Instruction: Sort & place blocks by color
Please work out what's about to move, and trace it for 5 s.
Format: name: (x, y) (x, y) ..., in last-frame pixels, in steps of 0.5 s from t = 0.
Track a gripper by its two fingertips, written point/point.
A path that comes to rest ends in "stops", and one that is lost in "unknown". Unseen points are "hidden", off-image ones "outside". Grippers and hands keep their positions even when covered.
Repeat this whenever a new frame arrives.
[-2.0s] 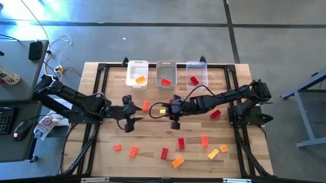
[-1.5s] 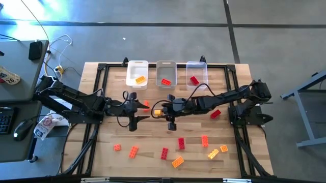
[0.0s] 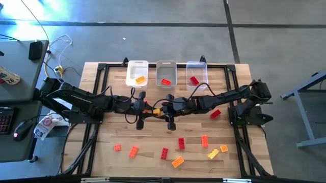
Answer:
small yellow block: (156, 112) (150, 97) (144, 79) (139, 71) hidden hidden (138, 77) stops
long red block: hidden hidden hidden (172, 103) (172, 103) (172, 103) (172, 103) (172, 103) (172, 103) (172, 99) (174, 91)
robot's left gripper: (158, 111)/(158, 113) (153, 95)/(153, 97) (144, 78)/(145, 80) (138, 71)/(140, 72) (138, 74)/(140, 76) (137, 72)/(141, 76) (137, 68)/(141, 72) (135, 78)/(138, 82) (135, 79)/(138, 84) (135, 80)/(138, 84) (135, 85)/(137, 89)
robot's right gripper: (157, 118)/(157, 112) (162, 109)/(163, 103) (170, 103)/(171, 98) (174, 99)/(175, 94) (175, 102)/(176, 96) (175, 103)/(176, 97) (175, 103)/(176, 98) (175, 105)/(176, 100) (176, 107)/(176, 101) (176, 106)/(176, 103) (178, 96)/(179, 92)

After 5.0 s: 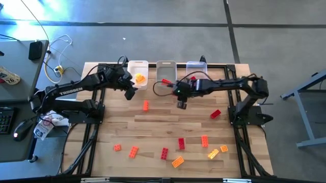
robot's left gripper: (135, 85)/(137, 89) (136, 97)/(138, 101) (137, 106)/(139, 111) (135, 116)/(137, 121) (130, 128)/(132, 133) (123, 134)/(124, 140) (118, 141)/(119, 147) stops
robot's right gripper: (178, 96)/(179, 92) (189, 75)/(192, 72) (195, 78)/(197, 76) (194, 80)/(199, 76) stops

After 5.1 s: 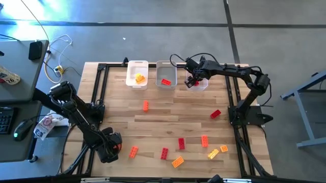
small orange block: (117, 147) (118, 147) (118, 147) hidden hidden hidden (139, 113) (149, 91) (154, 78) (160, 75) (165, 75)
robot's left gripper: (117, 142)/(119, 149) (116, 143)/(118, 149) (118, 142)/(118, 149) (122, 141)/(122, 149) (121, 142)/(122, 146) (127, 135)/(127, 139) (139, 109)/(140, 112) (151, 87)/(153, 91) (156, 75)/(157, 78) (163, 72)/(164, 76) (166, 74)/(167, 77)
robot's right gripper: (192, 80)/(198, 76) (192, 80)/(198, 76) (192, 81)/(198, 76) (191, 81)/(197, 77) (192, 81)/(198, 77) (190, 82)/(195, 76) (183, 99)/(187, 92) (185, 114)/(188, 106) (185, 119)/(190, 113) (184, 127)/(189, 120) (188, 129)/(193, 123)

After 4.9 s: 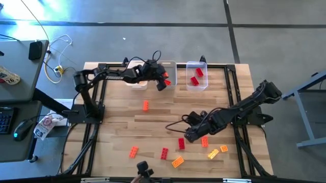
robot's left gripper: (166, 73)/(168, 77) (164, 74)/(165, 78) (163, 74)/(166, 80) (157, 74)/(160, 81) (152, 87)/(154, 94) (153, 95)/(153, 102) (152, 96)/(152, 104) (152, 96)/(152, 104) (152, 96)/(152, 104) (152, 96)/(152, 104) (149, 98)/(149, 106)
robot's right gripper: (186, 130)/(191, 124) (195, 124)/(201, 119) (207, 121)/(212, 115) (211, 121)/(212, 113) (212, 119)/(210, 111) (215, 120)/(213, 112) (216, 119)/(214, 111) (216, 119)/(214, 111) (215, 119)/(212, 112) (214, 116)/(213, 112) (210, 113)/(210, 110)

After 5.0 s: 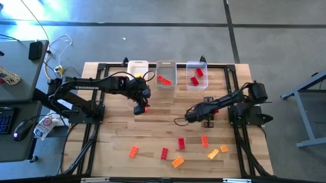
long red block: (214, 111) hidden hidden (196, 81) stops
long orange block: (133, 152) (133, 152) (133, 152) (133, 152) (133, 152) (133, 152) (133, 152) (133, 152) (135, 149) (140, 139) (145, 129)
robot's left gripper: (149, 98)/(149, 106) (146, 107)/(145, 115) (144, 115)/(144, 123) (140, 125)/(141, 133) (134, 134)/(136, 142) (130, 141)/(134, 148) (130, 146)/(135, 152) (131, 148)/(136, 153) (130, 146)/(134, 151) (134, 142)/(135, 145) (143, 127)/(145, 130)
robot's right gripper: (210, 113)/(210, 110) (197, 95)/(198, 92) (193, 77)/(195, 74) (194, 77)/(196, 75) (194, 77)/(198, 74) (193, 76)/(197, 72) (189, 69)/(194, 65) (189, 69)/(193, 65) (186, 73)/(191, 69) (183, 88)/(186, 83) (182, 110)/(184, 104)

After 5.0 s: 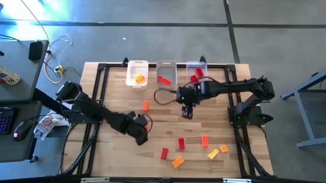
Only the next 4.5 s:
small orange block: (160, 78) (160, 78) (160, 78) (160, 78) hidden hidden (164, 72) stops
long orange block: (145, 129) (153, 109) (159, 91) (162, 78) (163, 77) (163, 81) stops
robot's left gripper: (143, 127)/(145, 130) (152, 106)/(154, 109) (160, 86)/(162, 89) (162, 76)/(164, 79) (162, 74)/(165, 76) (161, 73)/(165, 77) (159, 81)/(162, 84) (148, 92)/(151, 98) (148, 96)/(152, 102) (148, 96)/(152, 102)
robot's right gripper: (182, 110)/(184, 104) (181, 126)/(182, 119) (181, 130)/(181, 123) (178, 132)/(177, 125) (178, 140)/(177, 133) (180, 150)/(178, 143) (181, 157)/(178, 150) (181, 164)/(178, 158) stops

